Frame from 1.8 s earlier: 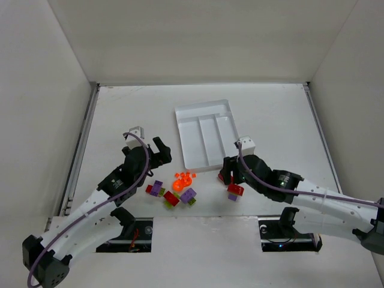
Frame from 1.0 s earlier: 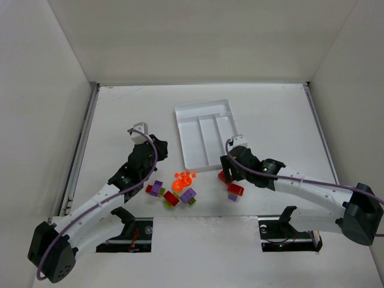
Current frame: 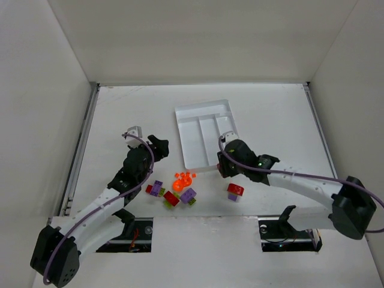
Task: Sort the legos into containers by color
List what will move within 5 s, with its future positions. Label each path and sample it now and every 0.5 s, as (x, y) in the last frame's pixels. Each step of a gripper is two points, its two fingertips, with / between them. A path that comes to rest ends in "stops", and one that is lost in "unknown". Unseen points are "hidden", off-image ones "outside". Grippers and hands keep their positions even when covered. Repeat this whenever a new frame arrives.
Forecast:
red rounded brick: (223, 169) hidden hidden (185, 112) stops
robot's left gripper: (154, 144)/(166, 140) (154, 146)/(165, 142) (157, 145)/(167, 142) (157, 146)/(167, 142) (157, 146)/(167, 142) (161, 145)/(167, 143) (169, 149)/(174, 148) (162, 143)/(168, 142) stops
robot's right gripper: (220, 169)/(226, 167) (188, 112)/(194, 111) (185, 102)/(190, 103) (185, 101)/(191, 103) (180, 109)/(191, 112) (204, 115)/(207, 115) (218, 177)/(235, 173) (228, 188)/(246, 178) (225, 193)/(240, 183) (227, 191)/(239, 183) (230, 188)/(236, 184)

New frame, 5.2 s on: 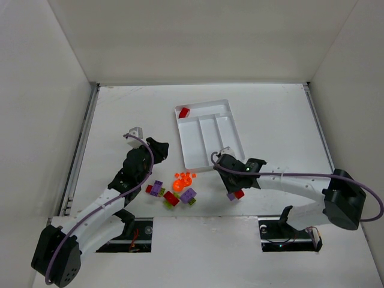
red arched brick: (237, 191) (226, 173) (218, 160) (213, 159) (211, 161) (210, 159) (209, 157) stops
small square green brick: hidden (220, 173) (213, 159) (207, 157) (205, 159) (204, 158) stops
purple rectangular brick: (231, 196) (216, 174) (207, 159) (202, 157) hidden (199, 157) stops
robot's left gripper: (161, 145)/(167, 143) (167, 144)/(178, 143) (185, 156)/(196, 155) (196, 159)/(205, 158) (199, 157)/(204, 157) (198, 156)/(201, 155) stops
robot's right gripper: (230, 187)/(237, 184) (219, 164)/(226, 164) (214, 152)/(219, 152) (210, 150)/(214, 150) (208, 152)/(212, 153) (207, 150)/(210, 151) (203, 152)/(209, 153) (206, 153)/(212, 154) (206, 156)/(213, 156) (207, 157)/(212, 158) (206, 157)/(210, 158)

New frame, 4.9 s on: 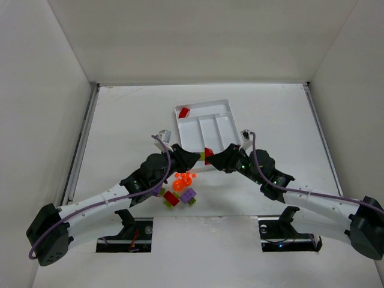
red arched brick: (208, 156) (214, 152) (211, 129) (199, 108) (200, 103) (198, 112) stops
small square green brick: (202, 156) (199, 155) (190, 148) (181, 143) (181, 146) (181, 146) (185, 152) (192, 157) (195, 158) (195, 158) (207, 149)
purple rectangular brick: (197, 156) (193, 155) (184, 149) (174, 145) (174, 147) (174, 147) (180, 154) (188, 159) (191, 160) (190, 160) (187, 155)
robot's left gripper: (196, 155)/(199, 154) (191, 154)/(194, 153) (182, 147)/(185, 146) (172, 143)/(175, 142) (172, 146)/(175, 145) (173, 147)/(175, 146) (176, 151)/(179, 150) (185, 157)/(187, 155) (187, 158)/(190, 157) (187, 158)/(190, 156) (183, 153)/(185, 152)
robot's right gripper: (206, 158)/(210, 158) (212, 153)/(215, 154) (209, 129)/(213, 130) (198, 108)/(202, 110) (199, 102)/(202, 106) (196, 104)/(201, 112) (204, 121)/(207, 123) (194, 155)/(203, 153) (193, 156)/(199, 155) (193, 156)/(196, 156) (208, 145)/(210, 146)

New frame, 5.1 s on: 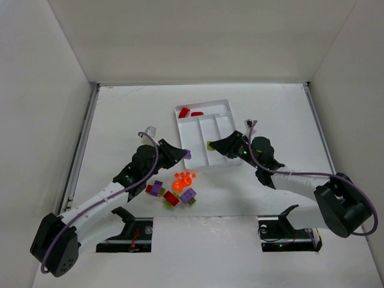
small square green brick: (211, 146) (209, 128) stops
purple rectangular brick: (187, 154) (191, 140) (193, 133) stops
purple rounded brick with blue print: (188, 195) (188, 195) (188, 195) (188, 195) (188, 195) (188, 195) hidden hidden (203, 160) (207, 144) (204, 141)
green rectangular brick: (190, 200) (190, 200) (190, 200) (190, 200) (190, 200) hidden hidden hidden (200, 165) (201, 147) (198, 145)
robot's left gripper: (183, 152)/(185, 151) (188, 135)/(192, 133) (189, 130)/(193, 129) (190, 132)/(194, 130) (183, 128)/(191, 124) (175, 142)/(183, 139) (168, 155)/(176, 153) (169, 155)/(177, 153) (183, 150)/(190, 149) (191, 144)/(196, 141) (194, 141)/(198, 138)
robot's right gripper: (210, 143)/(213, 144) (208, 122)/(213, 123) (209, 123)/(219, 125) (208, 144)/(218, 144) (201, 170)/(210, 167) (185, 201)/(198, 188) (180, 203)/(193, 189) (183, 197)/(193, 187) (198, 158)/(207, 157) (204, 142)/(206, 146) (204, 137)/(202, 143)

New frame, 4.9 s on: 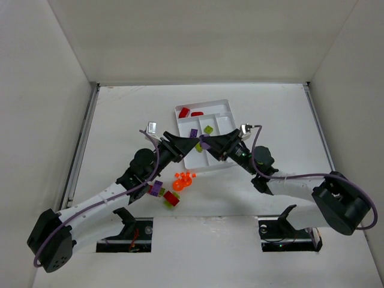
purple rounded brick with blue print: (205, 142) (203, 140) (204, 142) (205, 143) (197, 141) hidden (193, 156) stops
green rectangular brick: (199, 145) (197, 143) (190, 143) (184, 142) (181, 142) (178, 142) (176, 139) (210, 140) hidden (215, 143) (215, 143)
robot's left gripper: (194, 142)/(198, 139) (194, 143)/(198, 139) (194, 143)/(196, 140) (179, 139)/(182, 136) (177, 140)/(181, 137) (173, 141)/(178, 139) (173, 139)/(178, 136) (206, 139)/(212, 139) (214, 140)/(220, 140) (211, 136)/(222, 137) (176, 135)/(182, 134)
robot's right gripper: (203, 138)/(202, 144) (203, 136)/(201, 142) (203, 138)/(200, 144) (208, 139)/(206, 146) (188, 138)/(198, 140) (189, 150)/(201, 151) (190, 144)/(202, 145) (234, 137)/(238, 138) (237, 136)/(244, 138) (236, 136)/(243, 139) (200, 165)/(205, 162)

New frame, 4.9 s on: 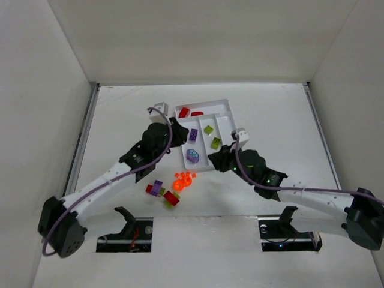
red oblong brick: (171, 198) (171, 198) hidden hidden (179, 195) (200, 169) (207, 157) (210, 155) stops
long green brick: (172, 200) (172, 200) (172, 200) (172, 200) (179, 198) (197, 173) (203, 161) (205, 158) stops
robot's left gripper: (182, 131)/(188, 130) (154, 147)/(160, 145) (153, 152)/(159, 150) (152, 153)/(158, 151) (155, 152)/(163, 149) (187, 160)/(194, 160) (194, 159)/(202, 159) (196, 156)/(202, 155) (196, 155)/(204, 153) (198, 156)/(205, 154) (202, 154)/(205, 153)
robot's right gripper: (208, 156)/(211, 154) (173, 200)/(183, 188) (167, 201)/(176, 191) (167, 201)/(174, 194) (177, 197)/(182, 192) (202, 166)/(207, 163) (205, 157)/(211, 156) (207, 156)/(212, 155) stops

